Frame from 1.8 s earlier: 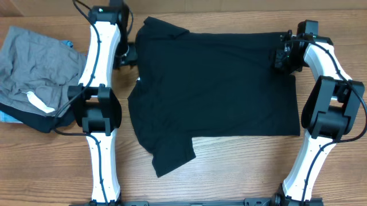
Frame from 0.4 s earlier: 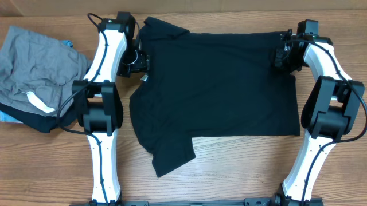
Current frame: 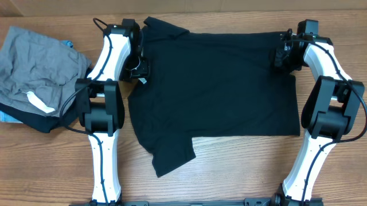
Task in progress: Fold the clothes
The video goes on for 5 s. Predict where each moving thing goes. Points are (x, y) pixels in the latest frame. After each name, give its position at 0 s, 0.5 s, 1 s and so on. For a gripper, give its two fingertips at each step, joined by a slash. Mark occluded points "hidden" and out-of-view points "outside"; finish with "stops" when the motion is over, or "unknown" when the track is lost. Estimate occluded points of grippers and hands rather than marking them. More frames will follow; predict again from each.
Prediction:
robot's left gripper: (132, 82)/(147, 81) (116, 84)/(131, 81) (102, 59)/(127, 53) (117, 44)/(142, 39) (113, 41)/(140, 36) (135, 20)/(160, 20) (166, 37)/(166, 37) (166, 59)/(166, 59) (170, 74)/(170, 74) (158, 27)/(174, 32) (171, 35)/(180, 42)
robot's right gripper: (272, 64)/(277, 65) (272, 64)/(277, 65) (263, 61)/(283, 65) (261, 60)/(283, 65) (272, 43)/(298, 48) (289, 36)/(312, 44) (272, 55)/(272, 55) (270, 58)/(270, 58) stops

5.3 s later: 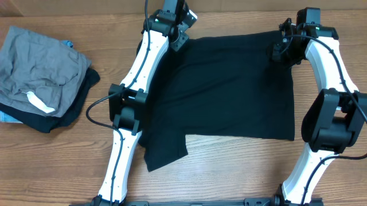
robot's left gripper: (170, 33)/(180, 42) (171, 41)/(179, 48) (172, 40)/(172, 40) (172, 16)/(174, 18) (165, 10)/(174, 19) (169, 31)/(170, 31) (168, 32)/(168, 32) (158, 20)/(158, 20) (153, 24)/(154, 24) (159, 26)/(160, 26) (163, 31)/(163, 31)

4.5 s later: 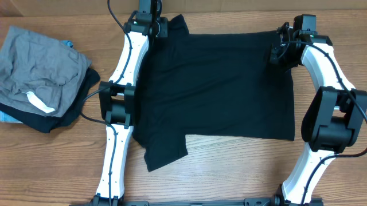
black t-shirt: (204, 87) (205, 86) (205, 86) (205, 86) (205, 86) (205, 86) (205, 86) (205, 86) (205, 86) (210, 90) (213, 92)
robot's left gripper: (160, 27)/(160, 27) (163, 31)/(164, 31) (165, 15)/(166, 15) (143, 0)/(168, 1) (109, 7)/(144, 5) (144, 40)/(179, 42) (135, 103)/(159, 102) (140, 117)/(141, 117) (143, 123)/(148, 122) (146, 135)/(150, 134) (145, 142)/(145, 142)
robot's right gripper: (269, 59)/(269, 59) (269, 59)/(269, 59) (269, 59)/(269, 59) (267, 60)/(271, 60) (274, 53)/(290, 58) (290, 85)/(307, 92) (292, 102)/(293, 102) (268, 120)/(268, 120) (275, 128)/(276, 128) (295, 137)/(295, 137) (298, 137)/(299, 140)

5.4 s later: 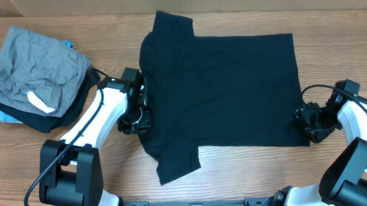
robot's left gripper: (143, 132)/(146, 132) (148, 145)/(173, 142) (150, 171)/(175, 173) (156, 182)/(164, 182) (162, 184)/(162, 184) (170, 162)/(170, 162) (167, 144)/(167, 144) (168, 141)/(168, 141) (166, 140)/(167, 140) (166, 140)/(167, 140) (167, 126)/(167, 126)
robot's right gripper: (294, 118)/(307, 136) (296, 115)/(314, 138) (299, 109)/(316, 132) (299, 108)/(316, 131) (299, 107)/(317, 129) (296, 109)/(315, 129) (297, 112)/(316, 135) (297, 131)/(315, 156) (295, 139)/(303, 151) (299, 144)/(299, 144) (302, 139)/(302, 139)

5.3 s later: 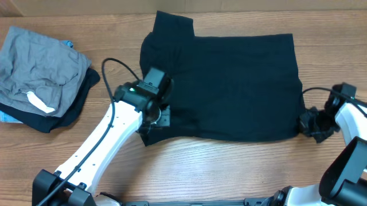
black t-shirt: (216, 86) (215, 80) (215, 77) stops
robot's left gripper: (158, 121)/(158, 121) (157, 108)/(157, 108) (158, 98)/(159, 98) (157, 93)/(157, 93) (154, 89)/(154, 89) (154, 89)/(154, 89) (148, 87)/(148, 87) (148, 86)/(149, 86) (147, 86)/(147, 86) (147, 84)/(147, 84) (144, 82)/(150, 83)
robot's right gripper: (300, 131)/(300, 131) (298, 114)/(299, 114) (300, 105)/(300, 105) (299, 99)/(299, 99) (300, 96)/(300, 96) (297, 95)/(297, 95) (293, 90)/(293, 90) (294, 90)/(294, 90) (294, 88)/(294, 89) (290, 90)/(291, 91) (286, 79)/(299, 93)

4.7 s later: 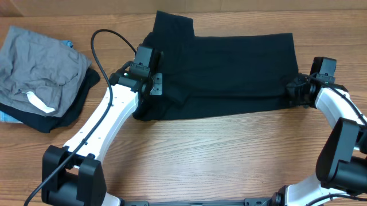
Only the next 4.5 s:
robot's left gripper: (147, 83)/(147, 83) (134, 79)/(158, 79) (145, 79)/(146, 79) (153, 102)/(153, 102) (149, 106)/(150, 106) (143, 108)/(143, 108) (140, 108)/(140, 108) (139, 108)/(140, 108) (138, 101)/(139, 101) (127, 85)/(153, 81)
robot's right gripper: (290, 89)/(292, 91) (281, 72)/(299, 88) (285, 82)/(291, 86) (287, 90)/(287, 90) (285, 92)/(285, 92) (282, 95)/(282, 95) (276, 96)/(276, 96) (275, 98)/(276, 98) (274, 102)/(274, 102) (270, 100)/(277, 102)

